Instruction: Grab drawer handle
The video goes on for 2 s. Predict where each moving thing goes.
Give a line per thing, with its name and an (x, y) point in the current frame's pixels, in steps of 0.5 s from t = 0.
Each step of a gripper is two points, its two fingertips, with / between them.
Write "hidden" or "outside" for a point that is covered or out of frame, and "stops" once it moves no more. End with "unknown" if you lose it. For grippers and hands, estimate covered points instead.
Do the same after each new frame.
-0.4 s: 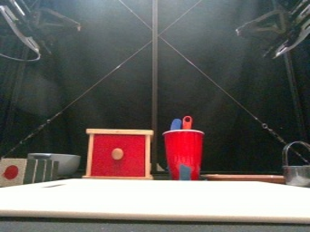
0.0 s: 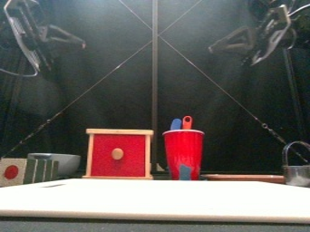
left gripper: (85, 46)/(84, 46) (95, 82)/(93, 84) (102, 108)/(100, 110) (119, 132)/(117, 134) (121, 140)/(119, 142)
right gripper: (209, 49)/(211, 51) (147, 87)/(148, 88) (111, 121)/(113, 122) (109, 129)/(111, 130) (108, 129)/(110, 130)

